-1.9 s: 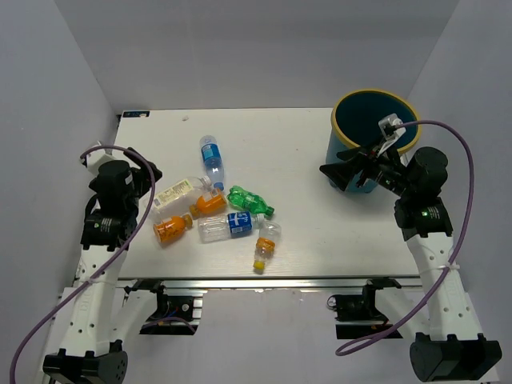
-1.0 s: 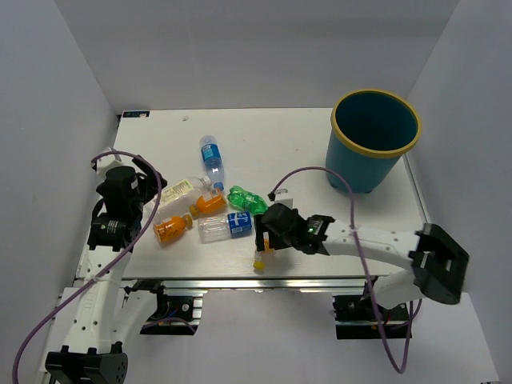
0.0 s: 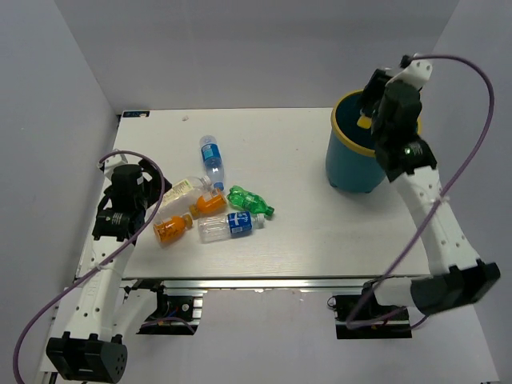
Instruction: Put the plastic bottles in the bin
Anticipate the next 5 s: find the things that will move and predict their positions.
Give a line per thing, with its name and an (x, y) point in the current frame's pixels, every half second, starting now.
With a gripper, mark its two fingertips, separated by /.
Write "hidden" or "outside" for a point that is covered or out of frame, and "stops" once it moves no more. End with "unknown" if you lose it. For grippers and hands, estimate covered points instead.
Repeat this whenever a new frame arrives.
clear bottle with dark blue label: (230, 226) (230, 226) (230, 226) (231, 228) (274, 163) (343, 89) hidden hidden hidden hidden hidden
green bottle: (250, 202) (250, 202) (250, 202) (250, 202) (250, 202) (250, 202) (250, 202) (250, 202) (249, 205) (258, 179) (344, 124)
robot's left gripper: (141, 197)/(163, 178) (141, 196)/(164, 178) (145, 199)/(169, 182) (143, 206)/(168, 190) (146, 207)/(172, 193) (148, 205)/(174, 192) (148, 203)/(174, 191) (148, 203)/(175, 191) (149, 205)/(175, 193) (150, 202)/(176, 190) (152, 198)/(178, 186)
robot's right gripper: (367, 88)/(388, 95) (316, 121)/(343, 113) (233, 222)/(236, 195) (221, 239)/(223, 215) (221, 225)/(224, 208) (328, 92)/(350, 89) (350, 93)/(382, 94) (243, 159)/(262, 138) (236, 211)/(250, 193) (246, 200)/(259, 187) (360, 86)/(384, 88)

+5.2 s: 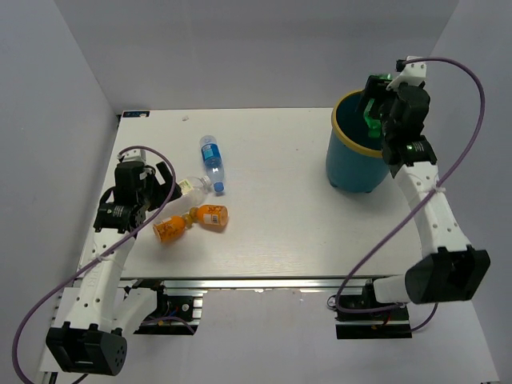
orange juice bottle: (210, 215) (210, 215) (210, 215) (212, 220) (253, 183) (366, 96) (376, 147) hidden hidden hidden hidden
orange juice bottle: (172, 228) (172, 228) (172, 228) (172, 228) (172, 228) (172, 228) (172, 228) (174, 228) (183, 227) (193, 222) (201, 218)
robot's left gripper: (152, 198)/(178, 187) (152, 199)/(178, 186) (147, 211)/(172, 196) (145, 216)/(171, 201) (147, 221)/(172, 205) (149, 219)/(174, 203) (148, 224)/(175, 212) (156, 230)/(182, 221) (171, 236)/(198, 229) (194, 227)/(219, 222) (187, 211)/(214, 207)
robot's right gripper: (363, 91)/(391, 94) (320, 105)/(348, 96) (206, 225)/(217, 201) (207, 229)/(219, 209) (225, 200)/(239, 185) (358, 91)/(385, 93) (352, 105)/(383, 103) (348, 108)/(378, 103) stops

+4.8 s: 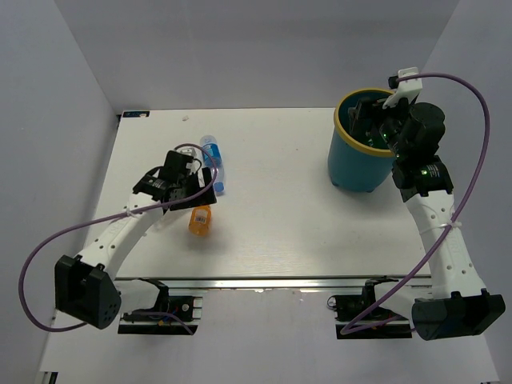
orange juice bottle: (201, 218) (201, 218) (211, 212) (248, 191) (257, 189) (262, 189) (264, 185) (299, 160) (350, 144) (364, 134) (362, 128)
robot's left gripper: (188, 205)/(215, 200) (188, 222)/(212, 218) (193, 220)/(212, 218) (246, 190)/(262, 197) (253, 192)/(266, 202) (252, 193)/(265, 203) (245, 184)/(265, 199) (210, 161)/(240, 165) (185, 159)/(213, 153) (194, 151)/(219, 145) (203, 161)/(220, 159)
robot's right gripper: (350, 108)/(381, 102) (349, 126)/(379, 124) (332, 152)/(356, 145) (270, 193)/(281, 182) (256, 187)/(265, 180) (254, 188)/(262, 182) (256, 186)/(266, 179) (288, 162)/(303, 159) (372, 91)/(398, 94) (364, 105)/(398, 106) (333, 147)/(359, 140)

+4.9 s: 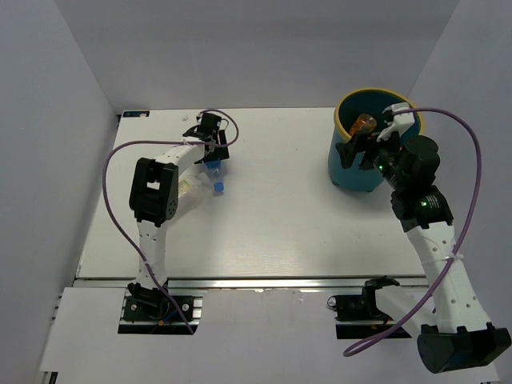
water bottle with blue cap: (212, 162) (245, 146) (262, 140) (293, 117) (341, 109) (377, 137) stops
large clear bottle with white cap: (177, 199) (177, 199) (177, 199) (177, 199) (176, 199) (175, 200) (176, 200) (177, 199) (177, 199) (203, 177) (235, 151)
robot's left gripper: (201, 161)/(221, 157) (221, 147)/(236, 141) (257, 137)/(271, 131) (257, 134)/(280, 126) (182, 125)/(209, 115) (193, 157)/(219, 162) (193, 164)/(216, 175) (191, 173)/(209, 182) (194, 179)/(205, 184) (206, 145)/(220, 147) (232, 106)/(243, 107)
robot's right gripper: (337, 143)/(364, 138) (296, 175)/(313, 164) (261, 181)/(279, 172) (272, 169)/(281, 166) (350, 114)/(361, 116) (368, 128)/(396, 137) (374, 129)/(404, 137) (388, 138)/(419, 148) (393, 139)/(424, 151) (342, 155)/(368, 147) (305, 174)/(318, 153)

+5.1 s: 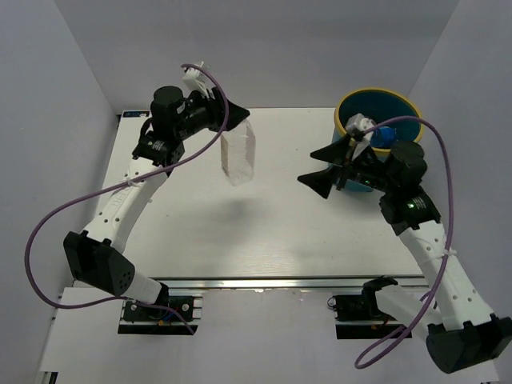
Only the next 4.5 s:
large clear bottle with white cap: (238, 148) (259, 160) (277, 171) (293, 170) (330, 137) (383, 94) (378, 113) (396, 127) (401, 130) (402, 130)
robot's left gripper: (238, 110)/(249, 112) (271, 127)/(279, 130) (283, 134)/(289, 138) (273, 124)/(289, 132) (220, 102)/(245, 99) (203, 128)/(229, 122) (199, 129)/(225, 123) (193, 127)/(220, 119) (174, 169)/(199, 158) (159, 169)/(186, 156)
robot's right gripper: (297, 176)/(309, 154) (263, 159)/(277, 138) (256, 153)/(267, 134) (260, 152)/(272, 137) (315, 101)/(332, 95) (381, 46)/(405, 44) (366, 74)/(396, 68) (377, 59)/(412, 55) (336, 173)/(358, 169) (331, 186)/(352, 181)

